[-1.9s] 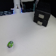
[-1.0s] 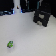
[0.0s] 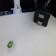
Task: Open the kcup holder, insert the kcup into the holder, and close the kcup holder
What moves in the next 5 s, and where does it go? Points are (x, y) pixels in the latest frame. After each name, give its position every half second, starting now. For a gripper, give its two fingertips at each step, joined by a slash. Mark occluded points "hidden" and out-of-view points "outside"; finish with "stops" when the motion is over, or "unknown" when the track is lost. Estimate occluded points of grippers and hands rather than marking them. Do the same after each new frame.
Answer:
black k-cup holder drawer with silver handle: (42, 15) (42, 15) (42, 15) (42, 15) (42, 15) (42, 16) (42, 16) (41, 17) (41, 19) (41, 20) (41, 21)
white robot gripper with teal fingertips: (36, 7)/(44, 8) (38, 8)/(46, 11) (38, 11)/(46, 14) (39, 14)/(45, 16) (39, 15)/(45, 17) (39, 16)/(44, 18) (38, 18)/(44, 19) (38, 20)/(43, 22) (37, 22)/(43, 25) (35, 24)/(43, 28) (34, 27)/(43, 32)

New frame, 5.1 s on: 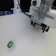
white k-cup with green lid: (10, 46) (10, 46) (10, 46) (10, 46) hidden hidden (10, 46) (10, 46) (11, 45) (15, 38) (23, 28)
white robot gripper with teal fingertips: (34, 27)/(43, 32) (31, 28)/(40, 36) (27, 29)/(33, 40) (20, 32)/(23, 44) (14, 35)/(14, 47) (11, 39)/(11, 51) (10, 41)/(10, 54) (11, 42)/(10, 53) (12, 42)/(11, 48) (15, 35)/(15, 41) (21, 25)/(24, 31)

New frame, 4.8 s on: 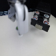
white k-cup with green lid: (20, 31) (28, 23) (34, 19) (39, 14) (42, 12) (42, 14) (42, 15) (42, 15) (41, 17) (41, 18) (41, 19)
white robot gripper with teal fingertips: (18, 29)/(20, 35) (26, 20)/(30, 25) (31, 16)/(36, 19) (37, 11)/(42, 13) (40, 9)/(45, 11) (40, 11)/(45, 13) (40, 12)/(45, 14) (40, 12)/(45, 13) (39, 14)/(44, 16) (39, 16)/(45, 18) (38, 14)/(47, 17)

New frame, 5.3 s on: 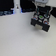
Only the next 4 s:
black k-cup holder drawer with silver handle: (41, 21) (41, 21) (41, 21) (41, 21) (41, 20) (41, 19) (42, 18) (42, 16) (42, 15)
white robot gripper with teal fingertips: (37, 13)/(47, 16) (36, 17)/(47, 19) (36, 23)/(46, 28) (36, 24)/(46, 28) (37, 24)/(46, 27) (37, 23)/(45, 24) (38, 21)/(45, 21) (40, 18)/(45, 17) (41, 17)/(46, 16)

